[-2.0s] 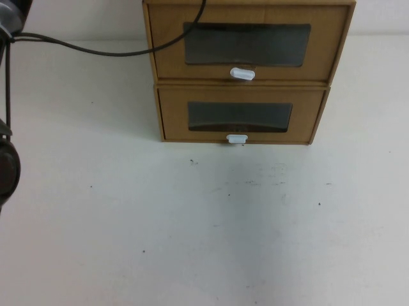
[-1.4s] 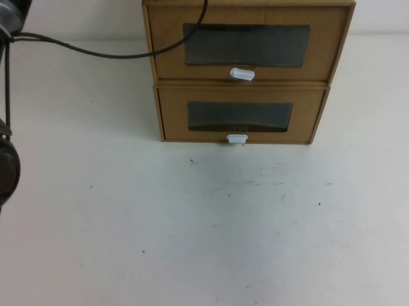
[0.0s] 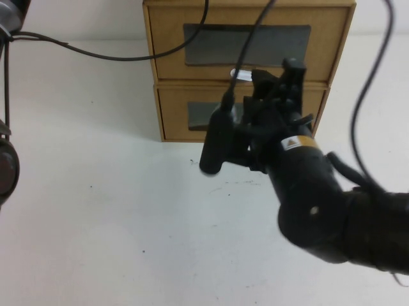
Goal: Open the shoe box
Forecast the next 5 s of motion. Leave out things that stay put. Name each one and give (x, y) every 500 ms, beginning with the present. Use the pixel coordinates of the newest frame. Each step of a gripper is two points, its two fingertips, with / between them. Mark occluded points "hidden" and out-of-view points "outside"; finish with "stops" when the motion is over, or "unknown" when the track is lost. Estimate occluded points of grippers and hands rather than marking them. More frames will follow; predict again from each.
right gripper: (258, 72)/(293, 62) (255, 82)/(277, 88) (258, 69)/(289, 75) (245, 71)/(276, 73) (248, 65)/(279, 67) (250, 67)/(281, 68) (253, 68)/(284, 68) (256, 66)/(287, 67) (260, 64)/(291, 67) (254, 67)/(288, 67) (246, 69)/(283, 66)

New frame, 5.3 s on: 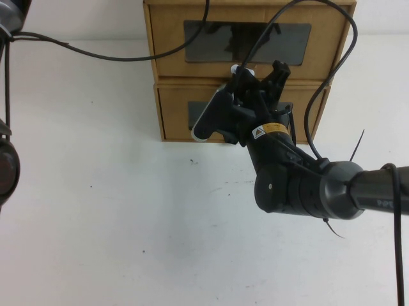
brown cardboard shoe box drawer: (247, 38) (248, 41) (250, 52) (253, 68) (257, 80) (260, 93) (263, 104) (263, 113) (273, 124) (267, 120) (267, 120)
right gripper: (242, 69)/(281, 64) (242, 74)/(280, 69) (244, 91)/(284, 86) (246, 117)/(287, 114) (248, 135)/(292, 133) (250, 153)/(297, 152) (251, 170)/(301, 167) (250, 184)/(303, 175) (256, 203)/(309, 198) (246, 246)/(302, 232) (245, 253)/(308, 239)

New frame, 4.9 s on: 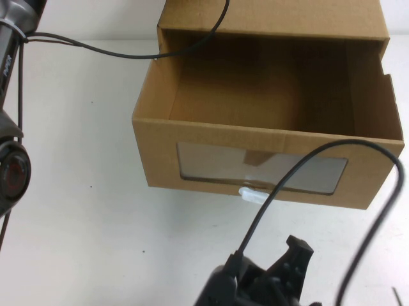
right gripper: (240, 256)/(299, 241) (264, 239)/(341, 233) (269, 240)/(359, 236) (279, 230)/(382, 223) (290, 214)/(397, 197) (329, 199)/(352, 190) (336, 185)/(343, 175) (319, 165)/(324, 155) (295, 152)/(299, 141) (268, 166)/(272, 155) (269, 164)/(273, 154)

